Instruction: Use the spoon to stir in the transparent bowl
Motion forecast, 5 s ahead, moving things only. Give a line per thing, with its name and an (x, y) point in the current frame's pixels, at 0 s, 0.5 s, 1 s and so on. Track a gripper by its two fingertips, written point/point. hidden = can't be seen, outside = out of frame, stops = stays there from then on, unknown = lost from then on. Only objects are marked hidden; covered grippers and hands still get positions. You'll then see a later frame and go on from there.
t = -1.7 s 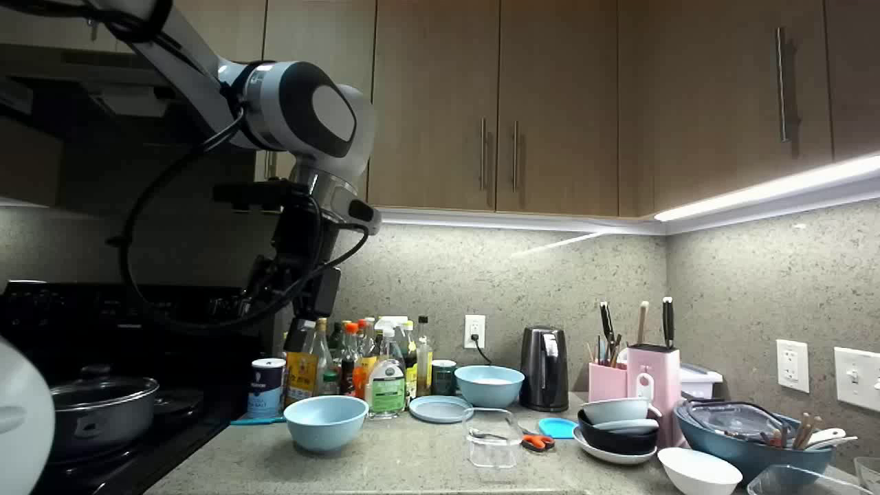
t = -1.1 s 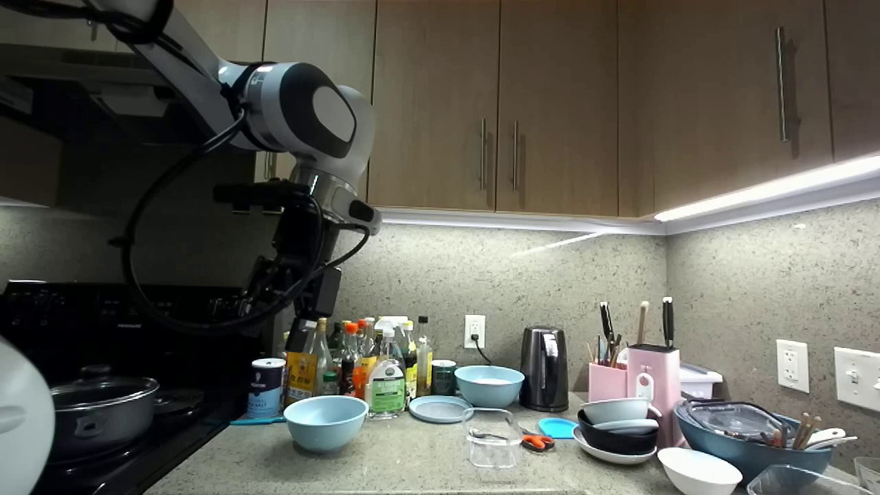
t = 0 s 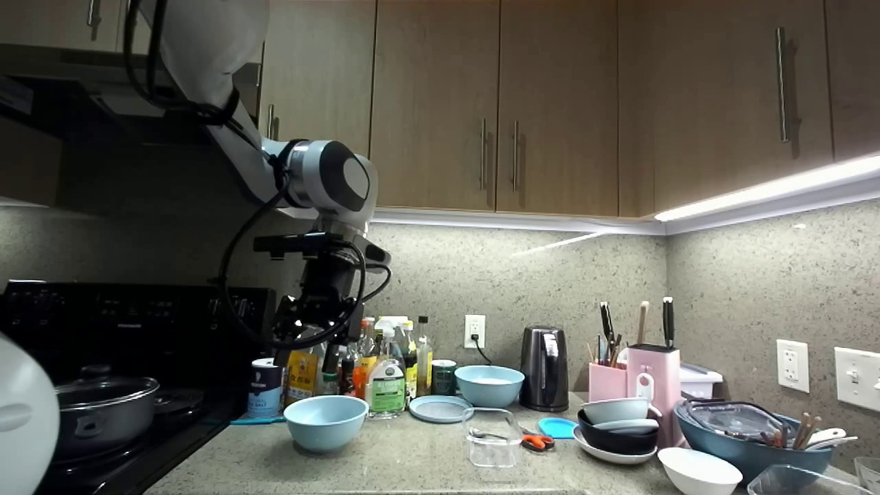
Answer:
gripper: (327, 373)/(282, 368) (390, 396)/(348, 390) (420, 408)/(379, 404) (420, 407)/(380, 403) (463, 393)/(422, 399) (494, 384)/(454, 395) (501, 388)/(460, 398) (524, 407)/(483, 417) (514, 407)/(474, 418) (508, 414)/(471, 429) (515, 417)/(479, 434)

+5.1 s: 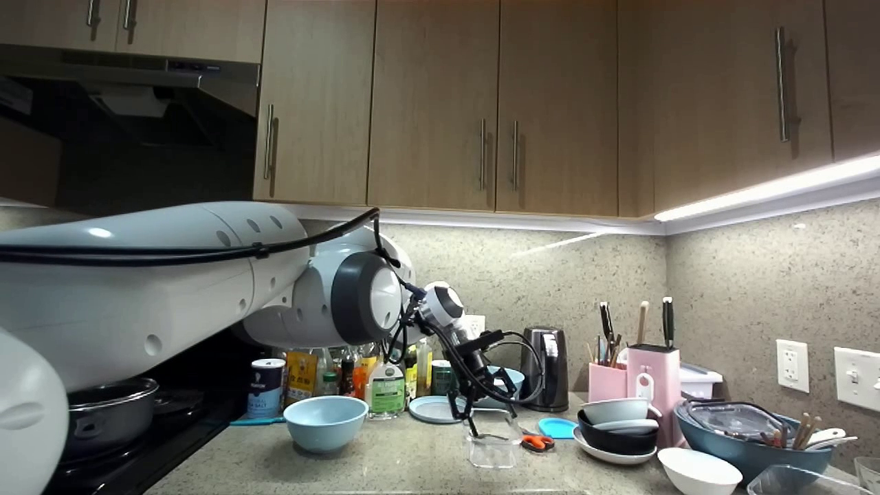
transparent plastic bowl: (492, 437) (491, 439) (492, 439) (492, 439) (488, 441) (494, 446) (496, 448) (495, 450) (497, 456) (482, 459) (478, 452)
gripper: (514, 418)/(478, 436) (508, 417)/(475, 436) (509, 416)/(477, 435) (515, 414)/(487, 431) (512, 426)/(489, 440) (505, 423)/(473, 442) (506, 428)/(473, 447) (517, 440)/(485, 454) (513, 450)/(498, 455) (502, 455)/(501, 455) (499, 450)/(498, 450)

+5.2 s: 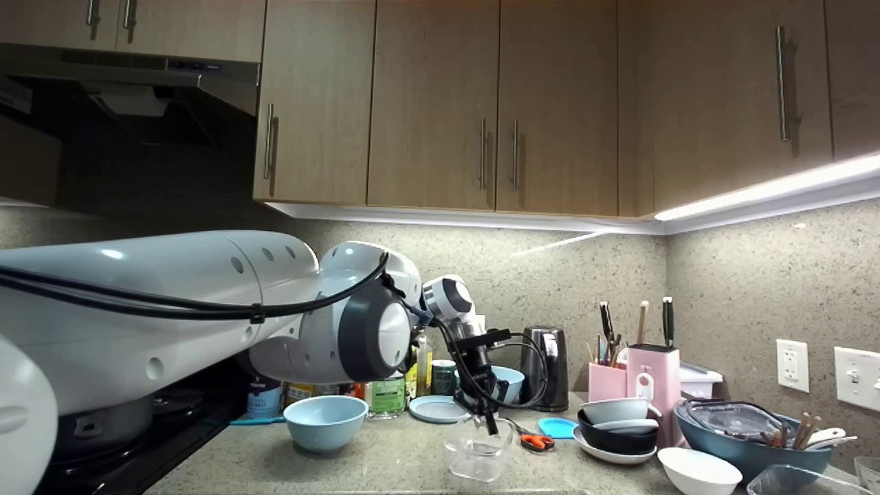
metal spoon: (491, 428) (485, 414) (480, 416) (474, 421) (469, 427) (465, 434) (462, 440) (468, 441) (475, 442) (469, 441) (437, 436)
gripper: (495, 435)/(494, 436) (487, 416)/(486, 416) (494, 413)/(492, 414) (483, 414)/(482, 414) (446, 424)/(445, 424) (451, 430)/(450, 430) (463, 438)/(462, 438) (489, 428)/(488, 428) (502, 438)/(501, 438) (467, 436)/(466, 437) (428, 432)/(427, 432)

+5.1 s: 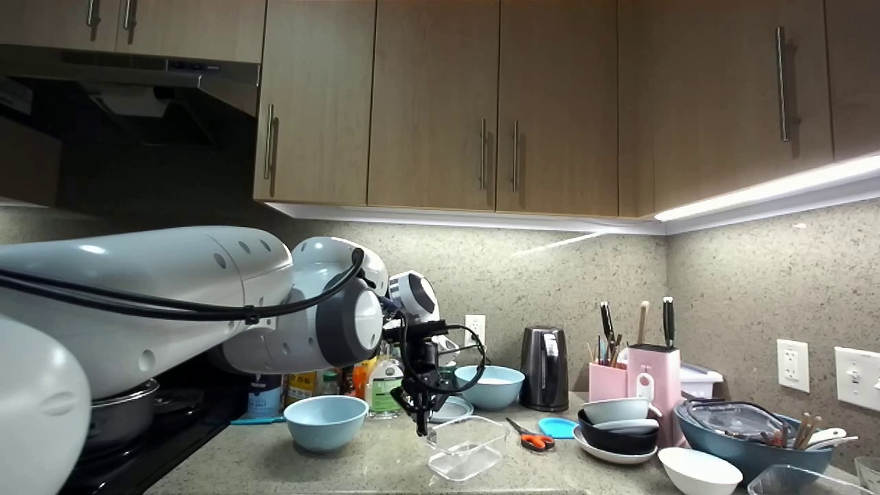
metal spoon: (429, 435) (424, 435) (423, 437) (423, 441) (432, 441) (452, 437) (469, 434) (463, 435) (445, 432) (441, 432) (452, 445)
gripper: (423, 434)/(422, 435) (415, 434)/(414, 434) (415, 432)/(414, 432) (416, 443)/(415, 443) (417, 446)/(416, 446) (445, 442)/(444, 442) (465, 441)/(464, 441) (450, 440)/(449, 440) (427, 436)/(426, 436) (427, 437)/(426, 438) (440, 446)/(440, 447)

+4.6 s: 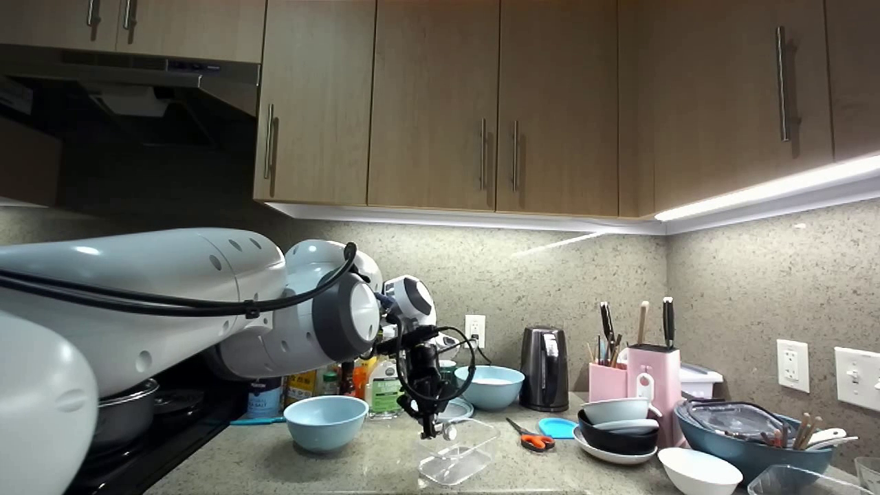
metal spoon: (444, 432) (453, 447) (448, 451) (443, 457) (437, 451) (445, 440) (464, 433) (478, 433) (464, 429) (449, 426) (452, 430)
transparent plastic bowl: (455, 452) (455, 452) (455, 452) (453, 454) (452, 455) (460, 449) (470, 440) stops
gripper: (431, 438)/(430, 438) (439, 449)/(438, 449) (434, 448)/(433, 449) (428, 455)/(427, 455) (422, 455)/(421, 455) (433, 446)/(432, 447) (460, 440)/(459, 440) (480, 442)/(479, 442) (458, 423)/(457, 424) (431, 427)/(430, 427) (435, 432)/(434, 432)

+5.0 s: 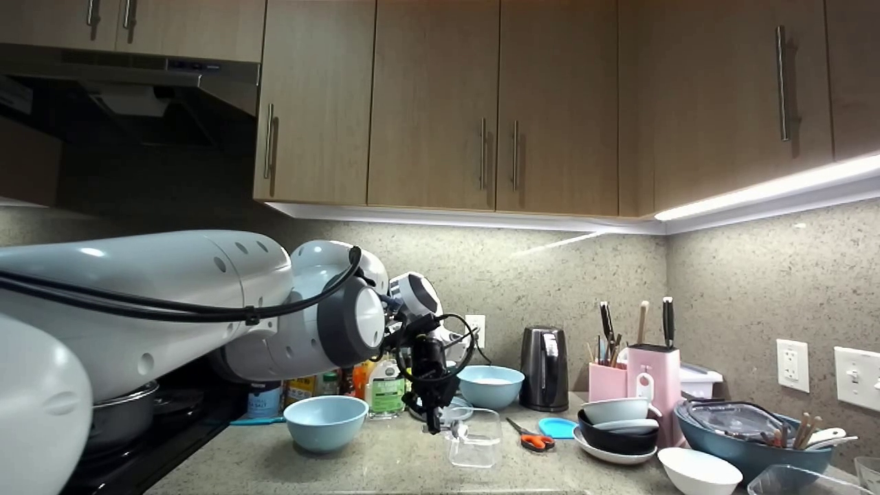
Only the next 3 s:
metal spoon: (452, 430) (449, 430) (454, 420) (459, 409) (469, 409) (473, 416) (479, 437)
gripper: (435, 432)/(434, 432) (432, 436)/(431, 436) (436, 437)/(435, 437) (450, 418)/(450, 418) (466, 423)/(465, 424) (469, 432)/(468, 432) (479, 424)/(467, 435)

